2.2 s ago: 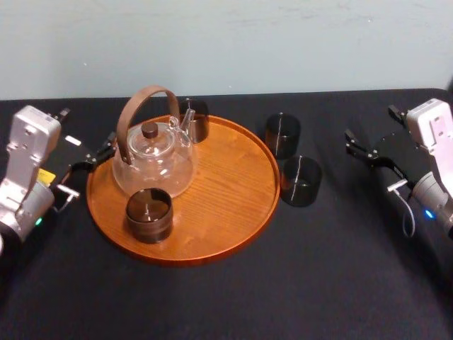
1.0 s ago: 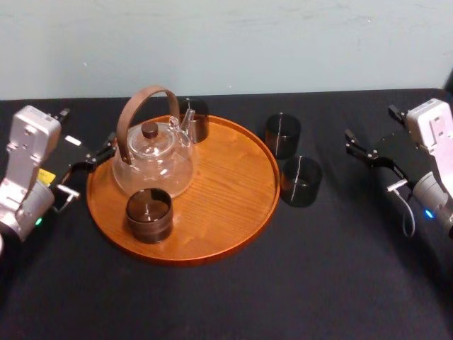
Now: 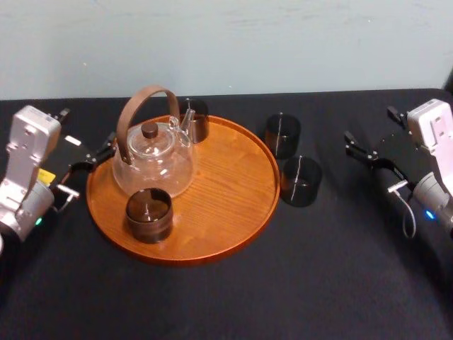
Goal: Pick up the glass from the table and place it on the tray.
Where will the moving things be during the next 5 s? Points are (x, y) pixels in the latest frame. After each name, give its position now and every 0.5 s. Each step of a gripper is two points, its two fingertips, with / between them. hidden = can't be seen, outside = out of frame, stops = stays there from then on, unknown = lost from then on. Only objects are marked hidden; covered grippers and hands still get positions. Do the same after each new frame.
robot's right gripper: (349, 136)/(389, 115) (347, 149)/(385, 128) (346, 176)/(381, 153) (334, 198)/(366, 174) (312, 205)/(342, 180) (302, 198)/(332, 174) (295, 195)/(325, 173) (292, 185)/(322, 165) (287, 183)/(315, 163) stops

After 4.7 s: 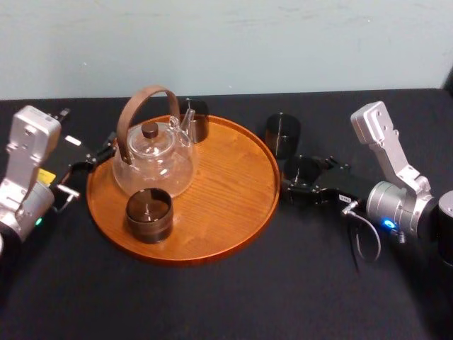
smoky glass cup: (301, 181) (301, 181) (301, 180) (306, 173) (312, 164) (298, 159) (280, 155) (266, 149) (252, 142) (248, 149) (247, 152)
robot's right gripper: (285, 185)/(314, 165) (286, 184)/(312, 166) (286, 184)/(312, 166) (291, 178)/(317, 161) (301, 168)/(328, 149) (285, 166)/(311, 144) (260, 159)/(285, 136) (244, 149)/(269, 127) (236, 147)/(262, 126) (233, 155)/(258, 134) (231, 158)/(256, 138)

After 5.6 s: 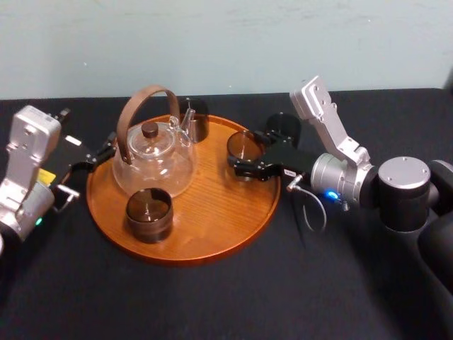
robot's right gripper: (231, 161)/(255, 140) (231, 161)/(255, 140) (230, 162)/(257, 139) (230, 162)/(257, 139) (233, 162)/(260, 139) (261, 159)/(289, 136) (288, 164)/(318, 143) (305, 158)/(335, 141) (302, 150)/(332, 134) (290, 146)/(320, 129) (280, 144)/(309, 127)

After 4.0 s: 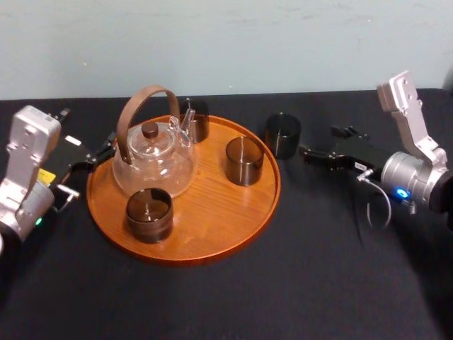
robot's right gripper: (302, 150)/(332, 134) (290, 146)/(320, 129) (280, 144)/(309, 127) (272, 140)/(301, 124) (270, 138)/(298, 122) (269, 134)/(298, 119) (267, 133)/(296, 118) (267, 134)/(295, 119) (267, 134)/(295, 119) stops

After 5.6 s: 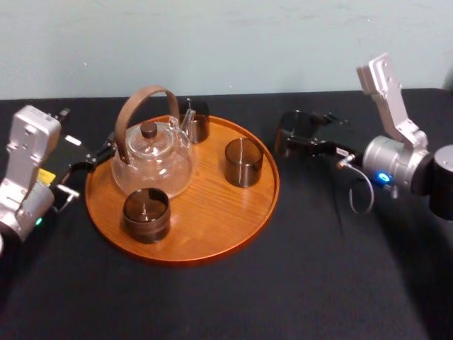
smoky glass cup: (295, 135) (306, 154) (295, 166) (275, 176) (248, 185) (225, 187) (214, 188) (210, 189) (209, 193) stops
robot's right gripper: (285, 136)/(312, 121) (296, 157)/(322, 139) (286, 169)/(310, 147) (267, 186)/(289, 160) (239, 192)/(259, 163) (215, 195)/(235, 167) (204, 195)/(224, 168) (199, 195)/(219, 170) (199, 200)/(219, 175) (200, 202)/(220, 177) (201, 203)/(221, 178)

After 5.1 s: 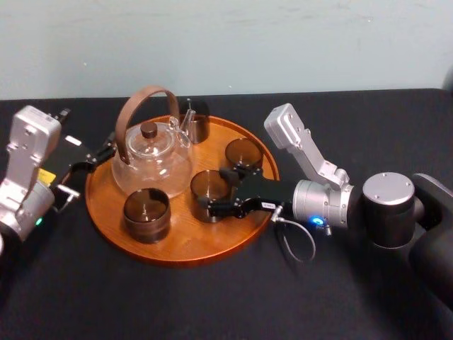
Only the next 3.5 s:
robot's right gripper: (201, 203)/(221, 178) (200, 205)/(223, 177) (200, 205)/(222, 177) (219, 206)/(241, 178) (255, 212)/(274, 182) (286, 182)/(309, 156) (310, 132)/(341, 117) (315, 121)/(351, 110)

